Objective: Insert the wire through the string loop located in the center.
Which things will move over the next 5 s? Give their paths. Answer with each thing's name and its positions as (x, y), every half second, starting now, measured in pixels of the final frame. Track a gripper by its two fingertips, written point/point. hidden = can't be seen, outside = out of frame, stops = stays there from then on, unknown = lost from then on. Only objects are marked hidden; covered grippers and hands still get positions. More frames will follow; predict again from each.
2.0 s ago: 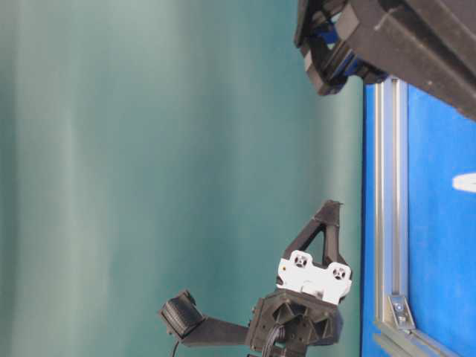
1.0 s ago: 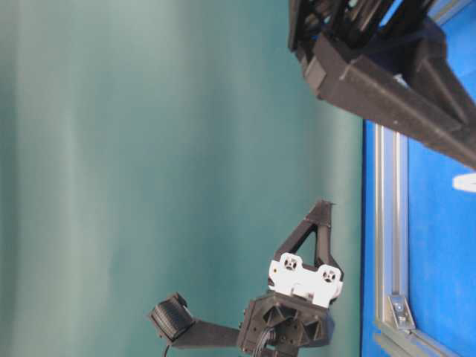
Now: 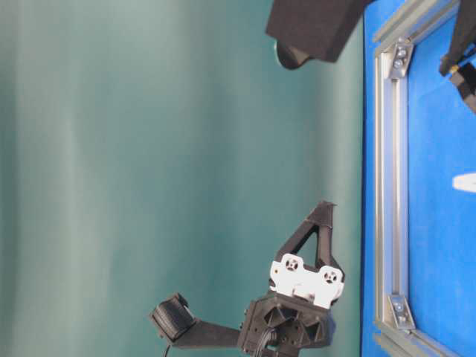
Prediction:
left gripper: (329, 203)/(326, 202) (331, 204)/(328, 202) (333, 204)/(330, 203) (336, 206)/(333, 204) (337, 208)/(334, 206) (337, 208)/(334, 206) (338, 208)/(335, 206) (339, 208)/(336, 206) (340, 209)/(337, 207) stops

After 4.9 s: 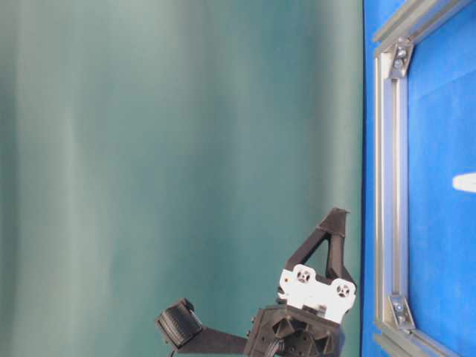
black wire with USB plug: hidden hidden (453, 112) (455, 110) (457, 109) (457, 109) (458, 109) (458, 111) (461, 127) (467, 158) (466, 175)
left gripper: (342, 210)/(339, 208) (344, 209)/(341, 208) (344, 208)/(341, 206) (344, 208)/(341, 206) (344, 208)/(341, 206) (344, 208)/(341, 206) (344, 208)/(341, 206) (344, 208)/(341, 206) (344, 207)/(342, 206) (346, 207)/(343, 206) (352, 208)/(349, 207)
right gripper: outside outside (452, 57)/(444, 62) (454, 56)/(446, 60) (456, 54)/(448, 59) (457, 54)/(448, 59) (457, 54)/(448, 59) (458, 56)/(449, 61) (462, 76)/(453, 81) (471, 124)/(463, 128) (470, 144)/(462, 149)

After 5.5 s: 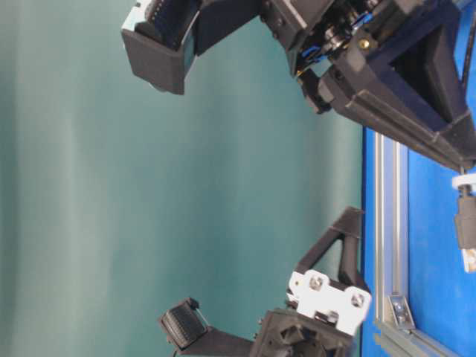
left gripper: (358, 210)/(355, 208) (391, 209)/(386, 207) (411, 214)/(406, 211) (431, 222)/(406, 214) (460, 234)/(425, 222) (473, 244)/(451, 224) (475, 247)/(461, 224) (475, 247)/(461, 224) (475, 246)/(461, 224) (475, 244)/(460, 223) (475, 227)/(465, 221)

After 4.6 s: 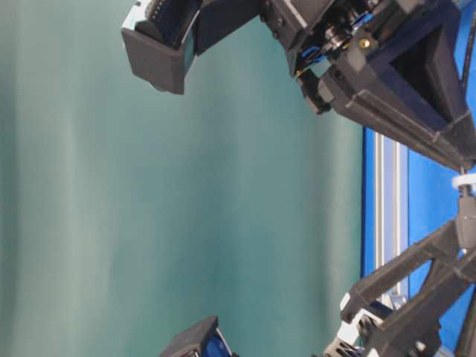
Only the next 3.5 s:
black wire with USB plug: (466, 192) (466, 191) (470, 192) hidden hidden (474, 345) hidden hidden
left gripper: (475, 244)/(460, 222) (475, 224)/(465, 221) (475, 225)/(471, 223) (475, 257)/(475, 254) outside outside outside outside
right gripper: (469, 164)/(462, 169) (469, 164)/(462, 169) (475, 150)/(450, 170) (475, 146)/(445, 172) (475, 150)/(443, 176) (475, 152)/(441, 181) (475, 149)/(445, 178) (475, 138)/(454, 169)

